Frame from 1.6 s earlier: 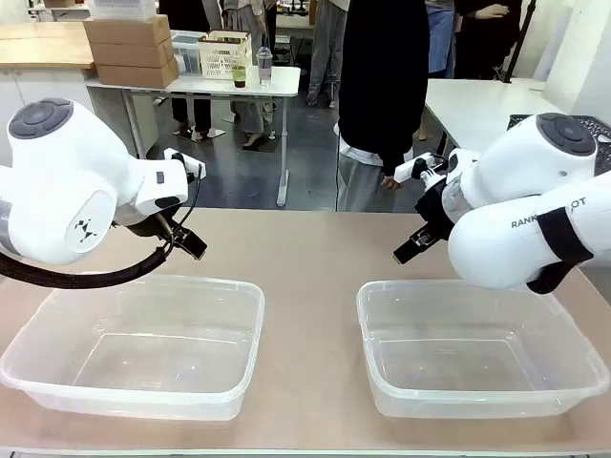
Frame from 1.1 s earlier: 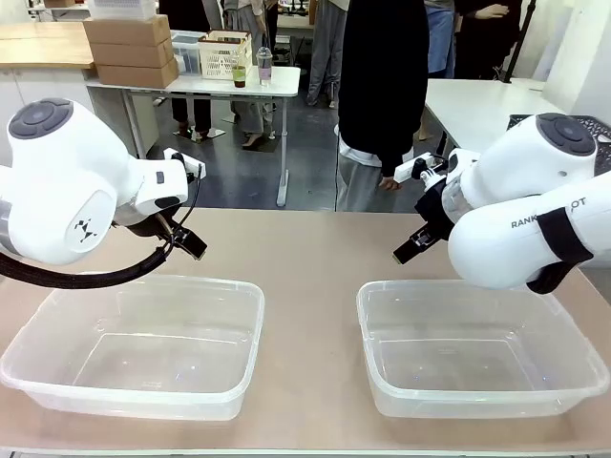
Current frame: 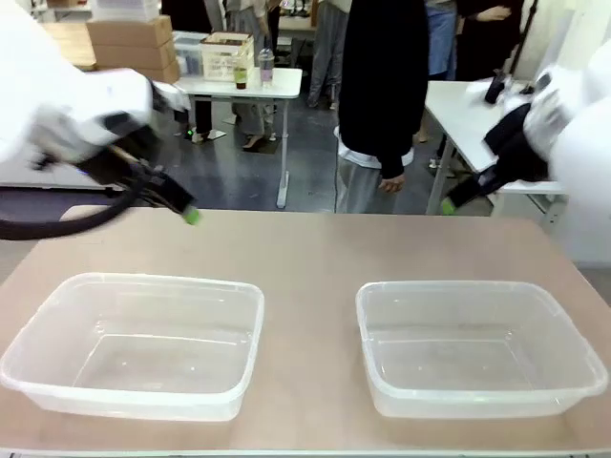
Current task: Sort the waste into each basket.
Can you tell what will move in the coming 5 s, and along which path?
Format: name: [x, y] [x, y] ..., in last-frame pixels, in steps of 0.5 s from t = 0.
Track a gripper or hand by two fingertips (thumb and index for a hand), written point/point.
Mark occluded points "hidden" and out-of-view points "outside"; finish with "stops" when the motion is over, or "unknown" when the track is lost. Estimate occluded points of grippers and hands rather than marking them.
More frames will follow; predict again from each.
dark gray perforated basket: hidden hidden [563, 149] [547, 177] [514, 236] stops
crushed red can: hidden hidden [539, 145] [527, 161] [488, 206] [488, 206] hidden hidden hidden hidden hidden
red can with pinched middle: hidden hidden [576, 155] [554, 181] [496, 241] [496, 241] hidden hidden hidden hidden hidden
hand on the left: outside outside [318, 185]/[314, 193] [302, 197]/[298, 205] [313, 200]/[310, 208] [345, 214]/[339, 222] outside outside outside outside outside
hand on the right: [380, 186]/[388, 193] [452, 155]/[462, 158] [524, 124]/[537, 124] [525, 146]/[542, 141] [526, 199]/[546, 194] [528, 195]/[553, 197] outside outside outside outside outside
robot's left gripper: [197, 223]/[163, 206] [168, 207]/[135, 188] [51, 161]/[58, 186] [30, 158]/[40, 193] [27, 158]/[37, 192] outside outside [19, 219]/[9, 216] [59, 234]/[26, 209] [55, 257]/[18, 229] [48, 286]/[13, 262]
robot's right gripper: [479, 196]/[441, 212] [517, 177]/[476, 189] [598, 205]/[592, 170] outside outside [488, 197]/[462, 163] [311, 264]/[256, 272] [309, 265]/[256, 275] [300, 324]/[239, 333] [309, 324]/[250, 333] [294, 332]/[236, 334]

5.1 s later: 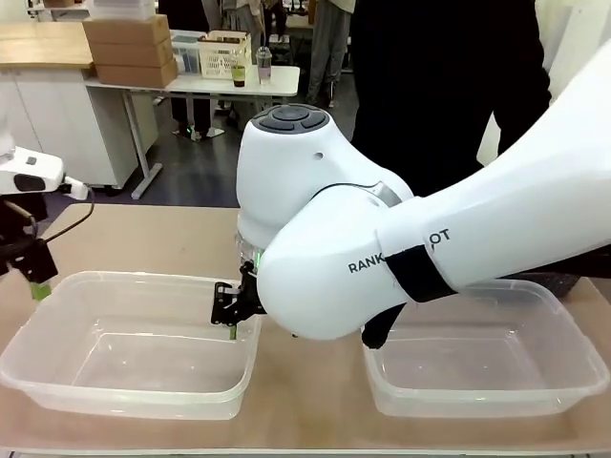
clear plastic bin: [136, 345] [136, 345] [136, 345] [139, 346] [142, 346] [153, 336] [188, 287] [207, 263] [244, 269] [299, 270] [326, 269]
hand on the left: outside outside outside outside outside outside [495, 225]/[491, 242] [507, 232]/[509, 252] [488, 211]/[486, 227] [503, 227]/[507, 244] [503, 224]/[503, 240]
hand on the right: outside outside outside outside outside [485, 183]/[499, 196] [486, 188]/[498, 204] [481, 182]/[494, 198] [477, 176]/[486, 200] [494, 182]/[502, 198] outside
robot's left gripper: [41, 296]/[4, 274] [56, 312]/[12, 301] [90, 314]/[48, 306] [91, 307]/[62, 302] [78, 305]/[73, 304] [83, 298]/[80, 298] [114, 247]/[111, 246] [129, 212]/[126, 211] [137, 228]/[134, 228] [202, 242]/[198, 241] [230, 234]/[227, 234]
robot's right gripper: [293, 335]/[235, 335] [292, 344]/[236, 343] [287, 347]/[239, 346] [263, 348]/[255, 348] [266, 349]/[259, 348] [272, 343]/[269, 342] [323, 300]/[320, 300] [339, 263]/[335, 263] [354, 262]/[350, 263] [410, 257]/[406, 257] [427, 262]/[424, 262]

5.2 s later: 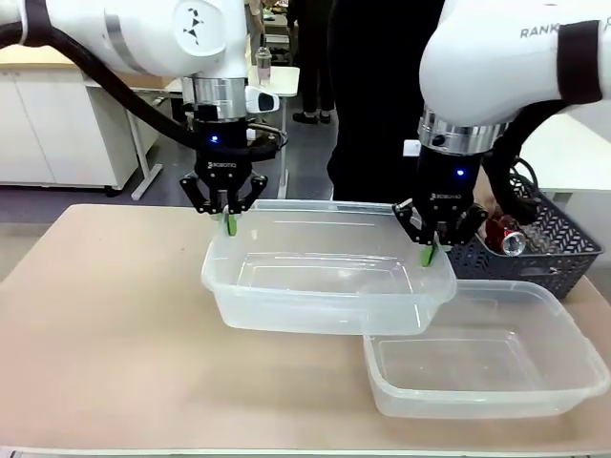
crushed red can: [504, 235] hidden hidden [326, 207] [294, 256] [269, 295] stops
red can with pinched middle: [497, 256] [499, 249] [498, 255] [496, 261] [447, 197] [385, 148] [337, 227] [356, 256] [359, 255] [372, 257] [377, 258]
crushed black can: hidden hidden hidden hidden hidden [495, 251] [495, 251] hidden [339, 168] [327, 254] [323, 288]
hand on the left: [496, 215]/[491, 229] [487, 196]/[482, 207] [418, 196]/[396, 202] [349, 197]/[310, 198] [382, 161]/[360, 178] [385, 129]/[376, 162] [367, 186]/[354, 212] [400, 133]/[398, 181] [333, 130]/[327, 172] [317, 166]/[318, 186] [308, 188]/[301, 199]
hand on the right: outside [511, 188]/[520, 198] [498, 213]/[509, 225] [485, 239]/[497, 253] outside outside [483, 238]/[510, 255] outside [484, 175]/[491, 184] [505, 161]/[513, 166] [444, 173]/[451, 182]

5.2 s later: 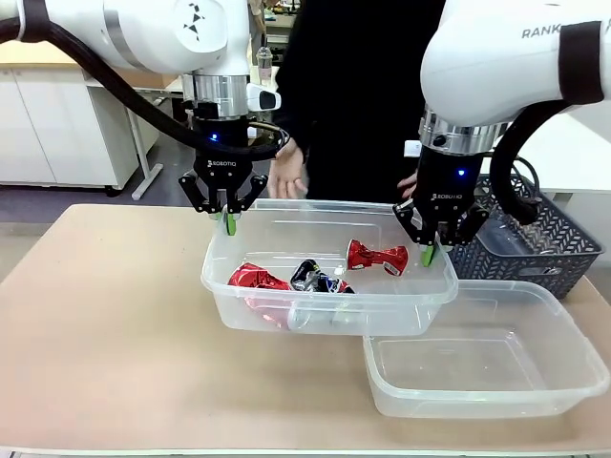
clear plastic bin: [329, 268] [328, 249] [327, 238] [325, 226] [324, 215] [323, 213] [323, 212] [324, 212] [321, 205] [317, 196] [313, 188]
crushed red can: [267, 295] [269, 275] [270, 262] [270, 249] [271, 237] [272, 235] [273, 234] [275, 234] [274, 228] [273, 220] [272, 213]
red can with pinched middle: [377, 258] [378, 241] [373, 231] [369, 221] [364, 211] [364, 210] [364, 210] [365, 209] [360, 202] [355, 193] [349, 184]
crushed black can: [323, 288] [322, 268] [322, 257] [322, 246] [322, 235] [322, 233] [323, 232] [324, 232] [321, 224] [317, 215] [313, 205]
hand on the left: [305, 192]/[292, 204] [277, 199]/[266, 217] [273, 185]/[274, 211] [270, 171]/[282, 205] [266, 157]/[289, 199] [268, 151]/[291, 197] [269, 147]/[293, 195] [271, 146]/[296, 195] outside outside outside
hand on the right: [398, 185]/[404, 197] [399, 156]/[374, 204] [396, 160]/[370, 204] [393, 165]/[366, 203] [390, 170]/[362, 202] [392, 163]/[363, 201] [392, 162]/[362, 200] [391, 164]/[362, 200] [385, 157]/[358, 193] [378, 149]/[354, 185] [370, 140]/[349, 177]
robot's left gripper: [231, 233]/[227, 233] [235, 218]/[231, 218] [247, 181]/[244, 181] [240, 187]/[237, 187] [241, 188]/[238, 188] [257, 182]/[219, 182] [256, 164]/[211, 165] [258, 167]/[211, 170] [260, 167]/[213, 169] [269, 142]/[214, 151] [311, 243]/[247, 258]
robot's right gripper: [430, 265]/[427, 264] [429, 252]/[425, 252] [417, 209]/[414, 209] [407, 215]/[404, 215] [409, 214]/[406, 214] [432, 202]/[388, 205] [438, 189]/[401, 185] [446, 192]/[396, 185] [446, 192]/[396, 185] [522, 178]/[467, 173] outside

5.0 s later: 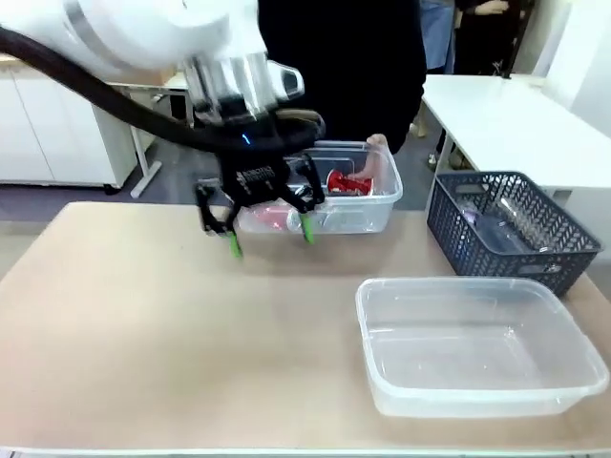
clear plastic bin: [313, 188] [215, 184] [110, 206] [90, 232] stops
clear plastic bin: [476, 348] [476, 348] [476, 348] [476, 348] [476, 348] [475, 349] [467, 339] [449, 312] [432, 286] [390, 275] [349, 263]
crushed red can: [272, 213] [201, 198] [126, 234] [86, 269] stops
red can with pinched middle: [349, 184] [239, 178] [119, 193] [100, 218] stops
crushed black can: [313, 205] hidden [114, 213] [91, 242] stops
hand on the left: outside [165, 139]/[153, 171] [94, 160]/[86, 181] [95, 177]/[84, 189] outside outside [485, 198]/[474, 215] [498, 202]/[486, 219] [511, 207]/[498, 224] [508, 213]/[501, 231] [505, 219]/[504, 237]
hand on the right: [370, 140]/[349, 177] [346, 142]/[349, 198] outside [390, 200]/[391, 211] [398, 205]/[403, 215] [447, 212]/[468, 221] [486, 213]/[516, 223] [496, 204]/[518, 219] [506, 196]/[520, 215] [501, 193]/[519, 212] [495, 190]/[518, 209]
robot's left gripper: [311, 243]/[247, 258] [336, 257]/[273, 271] [391, 342]/[331, 351] [390, 347]/[332, 355] [382, 349]/[349, 354] [382, 350]/[358, 354] [365, 354]/[362, 354] [362, 350]/[360, 350] [314, 294]/[311, 294] [226, 244]/[224, 244] [219, 252]/[217, 252]
robot's right gripper: outside outside/[608, 237] outside/[560, 311] [607, 324]/[549, 321] [578, 339]/[530, 337] [571, 344]/[542, 342] [565, 347]/[558, 346] [571, 356]/[567, 355] [550, 298]/[546, 297] [449, 248]/[445, 247] [419, 252]/[415, 251]

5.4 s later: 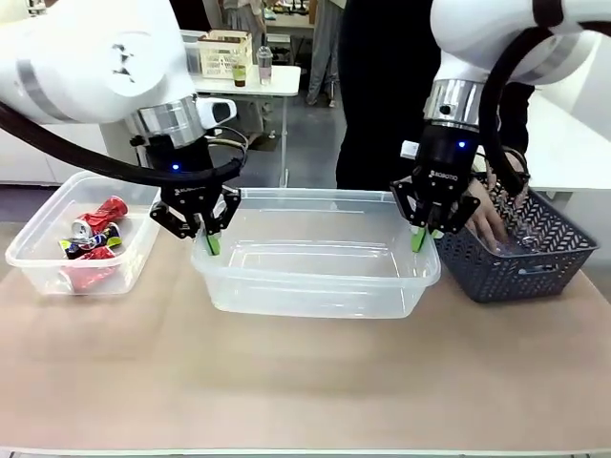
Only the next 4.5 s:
clear bottle with black neck ring: [520, 227] [473, 167] [422, 149] [367, 194] [323, 236] [307, 255] [305, 260] [304, 264] stops
crumpled clear plastic bottle: hidden hidden [475, 224] [475, 224] [444, 157] [397, 137] [354, 179] [311, 220] [290, 237] [284, 239]
small bottle with blue cap: hidden hidden [486, 244] [487, 245] [486, 244] [453, 225] [400, 197] [348, 169] [340, 194] [363, 256]
hand on the left: [502, 224]/[507, 242] [455, 160]/[453, 185] [414, 147]/[402, 170] [383, 210]/[358, 220] [400, 149]/[386, 178] [404, 103]/[395, 143] [378, 123]/[359, 152] [352, 143]/[322, 161] [322, 157]/[295, 172] [290, 168]/[274, 184]
hand on the right: [491, 188]/[516, 207] outside outside [471, 198]/[487, 217] outside outside outside outside outside [366, 123]/[356, 138]

